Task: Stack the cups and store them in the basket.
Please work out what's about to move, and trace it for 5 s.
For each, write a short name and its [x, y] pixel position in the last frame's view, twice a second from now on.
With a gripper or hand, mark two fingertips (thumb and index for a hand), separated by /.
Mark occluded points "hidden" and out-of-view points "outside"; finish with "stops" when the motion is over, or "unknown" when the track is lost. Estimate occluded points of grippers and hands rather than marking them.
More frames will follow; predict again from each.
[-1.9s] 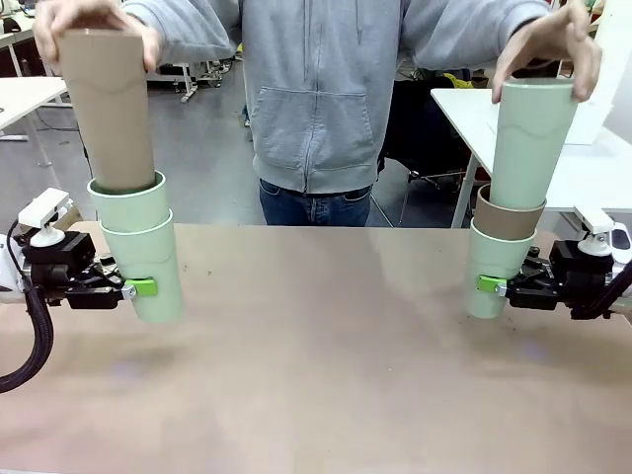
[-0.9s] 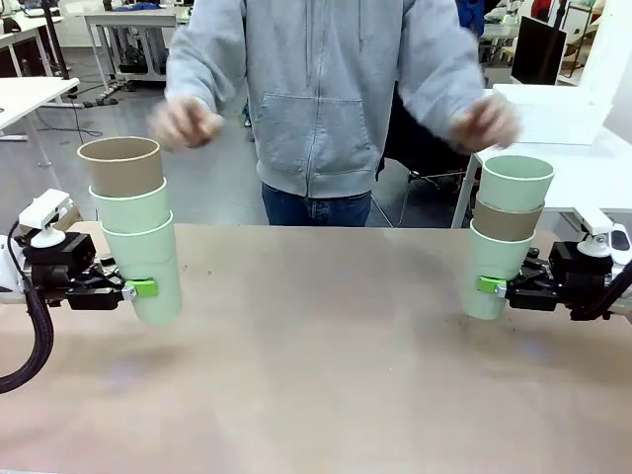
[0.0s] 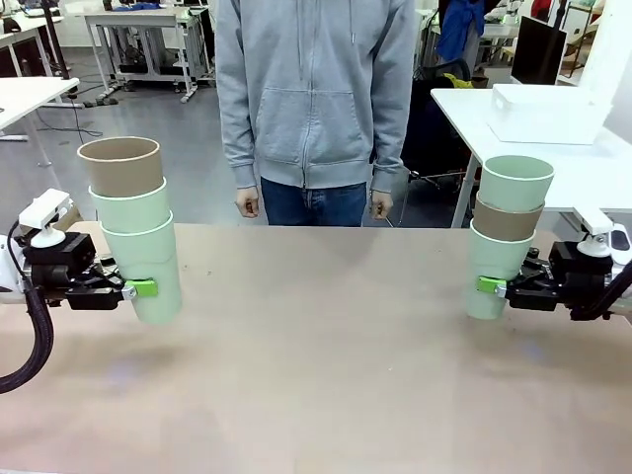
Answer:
white plastic basket: [548, 114] [548, 114] [548, 114] [548, 114] [548, 114] [548, 114] [548, 114] [548, 114] [548, 114] [548, 114] [536, 107]
hand on the left: [256, 213]/[249, 211] [252, 215]/[246, 213] [257, 222]/[250, 223] [251, 215]/[246, 215] [265, 209]/[260, 211] [276, 213]/[270, 217] [312, 217]/[307, 223] [368, 202]/[360, 205] [421, 183]/[415, 189] [517, 118]/[512, 128] [539, 105]/[532, 118]
hand on the right: [374, 216]/[380, 216] [373, 208]/[375, 210] [373, 218]/[376, 219] [370, 215]/[374, 215] [362, 217]/[369, 218] [368, 199]/[374, 199] [376, 175]/[380, 177] [391, 164]/[394, 166] outside outside outside

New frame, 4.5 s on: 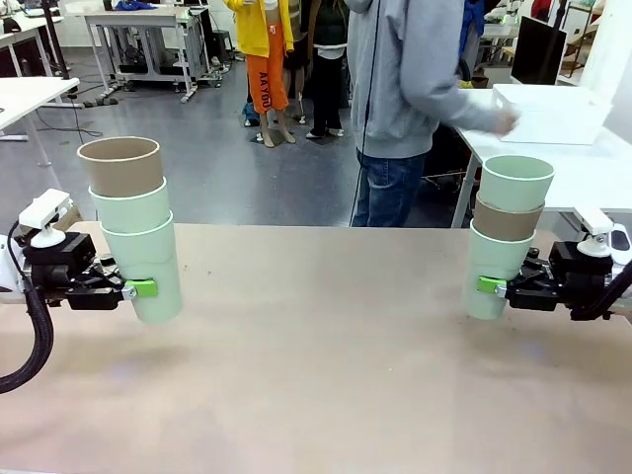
white plastic basket: [548, 114] [536, 107] [525, 100] [513, 92] [499, 80] [485, 94] [427, 128] [368, 153] [338, 188] [325, 244] [327, 256]
hand on the left: [517, 118]/[512, 128] [539, 105]/[532, 118] [560, 93]/[551, 108] [568, 82]/[559, 97] [525, 76]/[520, 86] [492, 92]/[481, 99] [382, 116]/[372, 128] [287, 124]/[283, 144] [253, 152]/[241, 169] [231, 199]/[213, 217] [229, 208]/[211, 225]
hand on the right: outside outside outside outside [483, 43]/[477, 55] [500, 56]/[492, 69] [476, 88]/[476, 98] [442, 116]/[451, 123] [425, 154]/[435, 166] [427, 204]/[438, 219] [432, 219]/[441, 232]

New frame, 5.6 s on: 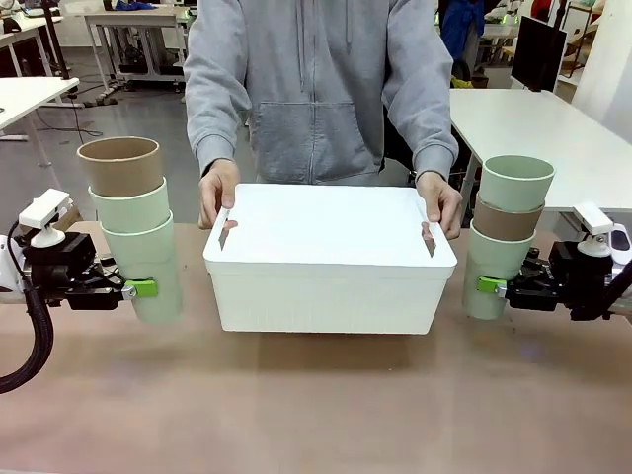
brown cup: [131, 201] [131, 201] [131, 201] [131, 201] [132, 201] [147, 154] [211, 169] [288, 202] [351, 233] [361, 259] [360, 267]
green cup: [138, 235] [138, 235] [138, 235] [138, 235] [139, 234] [148, 193] [201, 201] [266, 224] [319, 246] [332, 267] [332, 275]
green cup: [146, 269] [146, 269] [146, 269] [146, 269] [146, 268] [150, 232] [192, 233] [243, 246] [287, 259] [300, 275] [302, 283]
white plastic basket: [329, 257] [328, 257] [331, 264] [334, 270] [334, 274] [331, 275] [330, 274] [330, 272] stops
hand on the left: [228, 206]/[212, 225] [225, 207]/[210, 226] [222, 226]/[210, 243] [221, 243]/[211, 259] [221, 253]/[213, 268] [218, 256]/[209, 269] [218, 256]/[208, 269] stops
hand on the right: [433, 219]/[443, 232] [433, 220]/[441, 233] [435, 212]/[444, 227] [437, 207]/[446, 224] [437, 207]/[447, 226] [433, 207]/[443, 226] stops
robot's left gripper: [158, 287]/[175, 258] [158, 288]/[175, 258] [158, 288]/[175, 258] [158, 288]/[175, 258] [158, 288]/[175, 259] [159, 250]/[172, 225] [216, 236]/[224, 212] [262, 257]/[265, 230] [293, 287]/[294, 259] [305, 301]/[304, 275] [308, 308]/[306, 281]

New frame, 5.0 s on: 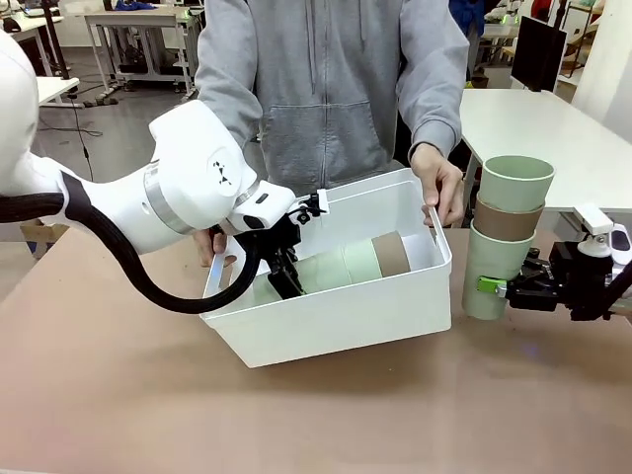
brown cup: [360, 267] [355, 279] [352, 286] [349, 293] [345, 299] [342, 299] [340, 299] [341, 301] [356, 310] [372, 319] [381, 323]
green cup: [332, 275] [327, 288] [323, 295] [320, 300] [317, 306] [313, 304] [309, 301] [310, 303] [327, 309] [344, 315] [353, 317]
green cup: [302, 283] [296, 297] [292, 303] [290, 308] [287, 313] [283, 308] [279, 303] [279, 305] [287, 305] [295, 305] [301, 306]
white plastic basket: [332, 269] [338, 269] [338, 269] [336, 268] [335, 267] [330, 265] [325, 264] [326, 268] [323, 270] stops
hand on the left: [219, 251]/[208, 265] [225, 253]/[216, 266] [226, 251]/[217, 264] [226, 248]/[217, 261] [225, 246]/[216, 258] [220, 230]/[211, 244] [214, 216]/[207, 231] [215, 217]/[207, 233] [219, 206]/[211, 224] [223, 194]/[214, 214] [226, 191]/[216, 212]
hand on the right: [431, 203]/[441, 221] [435, 210]/[445, 227] [436, 212]/[445, 229] [436, 214]/[445, 230] [436, 215]/[444, 232] [438, 221]/[446, 238] [441, 228]/[447, 245] [441, 233]/[447, 249] [439, 248]/[445, 262] [436, 263]/[442, 276] [437, 270]/[443, 282]
robot's left gripper: [308, 308]/[306, 281] [312, 316]/[309, 287] [311, 302]/[307, 272] [280, 224]/[281, 202] [131, 134]/[151, 121] [43, 136]/[69, 118] [48, 151]/[73, 129] stops

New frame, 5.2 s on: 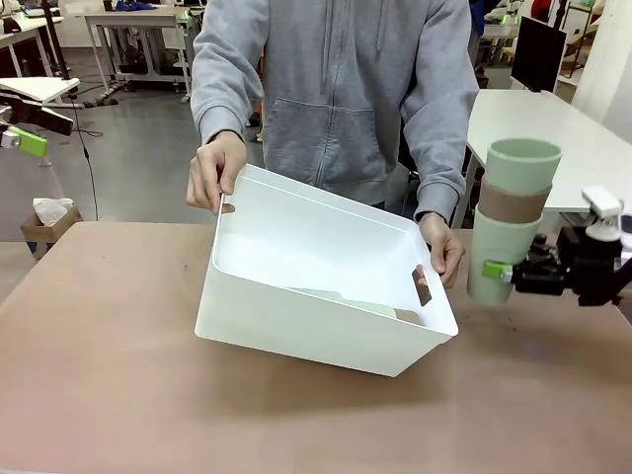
brown cup: [382, 323] [383, 324] [381, 324] [380, 324] [379, 324] [381, 324] [384, 324] [387, 325] [387, 323] [389, 319] [393, 301]
green cup: [354, 317] [355, 318] [354, 318] [352, 318] [352, 319] [353, 319] [355, 319] [359, 320] [360, 317] [361, 313] [365, 298]
green cup: [302, 306] [303, 307] [302, 307] [300, 307] [299, 309] [300, 310] [302, 310] [307, 311] [309, 309] [311, 305] [313, 293]
green cup: [512, 195] [486, 118] [410, 150] [334, 182] [302, 208] [301, 225] [302, 237] [306, 247] [312, 259] [314, 266] [317, 258]
brown cup: [506, 224] [487, 159] [422, 183] [357, 208] [329, 227] [327, 240] [328, 250] [332, 260] [337, 269] [342, 274] [345, 263]
green cup: [500, 253] [488, 196] [433, 213] [378, 230] [355, 244] [353, 254] [354, 263] [358, 272] [364, 279] [369, 281] [375, 268]
white plastic basket: [322, 274] [323, 275] [320, 275] [318, 275] [317, 275] [318, 276] [322, 276] [327, 276] [328, 276] [330, 272] [333, 261]
hand on the right: [438, 271]/[444, 282] [440, 271]/[445, 283] [439, 271]/[444, 283] [438, 271]/[443, 283] [437, 272]/[442, 283] [438, 272]/[443, 283] [441, 272]/[446, 284] [443, 274]/[448, 285] [443, 271]/[449, 283] [443, 266]/[450, 278] [447, 241]/[454, 255]
robot's right gripper: [477, 244]/[480, 266] [470, 192]/[466, 212] [402, 207]/[389, 238] [366, 227]/[350, 261] [348, 239]/[334, 270] [346, 249]/[335, 280] [352, 260]/[341, 291] [353, 265]/[342, 297] [347, 254]/[337, 287] [376, 208]/[369, 238] [473, 141]/[478, 164]

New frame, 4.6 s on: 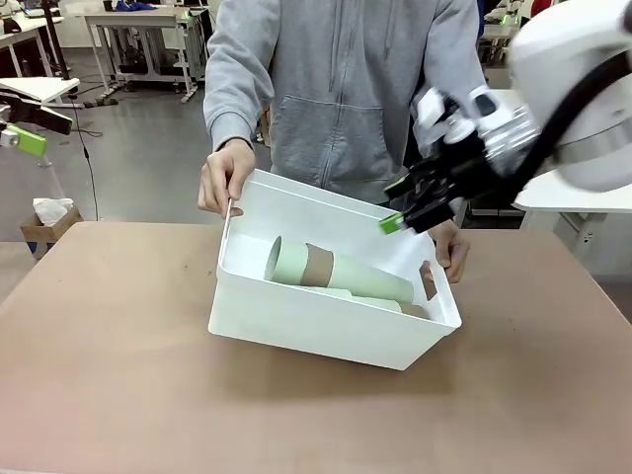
brown cup: [389, 318] [394, 297] [399, 276] hidden hidden hidden hidden hidden hidden hidden hidden
green cup: [361, 312] [366, 294] [370, 276] [365, 271] hidden hidden hidden hidden hidden hidden hidden
green cup: [311, 304] [314, 290] [317, 276] hidden hidden hidden hidden hidden hidden hidden hidden
green cup: [315, 268] [318, 256] [321, 244] [318, 239] [321, 210] [328, 174] [341, 150] [374, 132] [426, 111] [475, 95] hidden
brown cup: [343, 275] [346, 260] [350, 246] [346, 241] [346, 212] [350, 175] [361, 148] [390, 128] [436, 106] [479, 90] hidden
green cup: [370, 281] [376, 265] [381, 248] [377, 243] [373, 215] [373, 177] [381, 147] [406, 124] [447, 102] [482, 85] hidden
white plastic basket: [331, 272] [333, 259] [336, 246] [332, 240] [332, 210] [341, 172] [357, 147] [387, 127] [434, 103] [478, 89] [498, 87]
hand on the left: [234, 198]/[225, 217] [229, 195]/[220, 213] [224, 193]/[215, 208] [223, 185]/[215, 202] [234, 156]/[227, 172] [250, 126]/[245, 143] [274, 113]/[275, 130] [326, 103]/[327, 116] [407, 90]/[400, 100] [479, 80]/[468, 89] [512, 80]/[503, 87]
hand on the right: [443, 265]/[450, 277] [447, 236]/[455, 249] [451, 206]/[459, 221] [447, 204]/[454, 218] [440, 176]/[446, 190] [429, 137]/[436, 149] [422, 105]/[430, 113] [433, 81]/[441, 85] [455, 58]/[462, 62] [472, 49]/[478, 52] [477, 49]/[484, 51]
robot's right gripper: [389, 195]/[383, 225] [499, 137]/[508, 157] [566, 145]/[582, 161] [560, 144]/[576, 160] stops

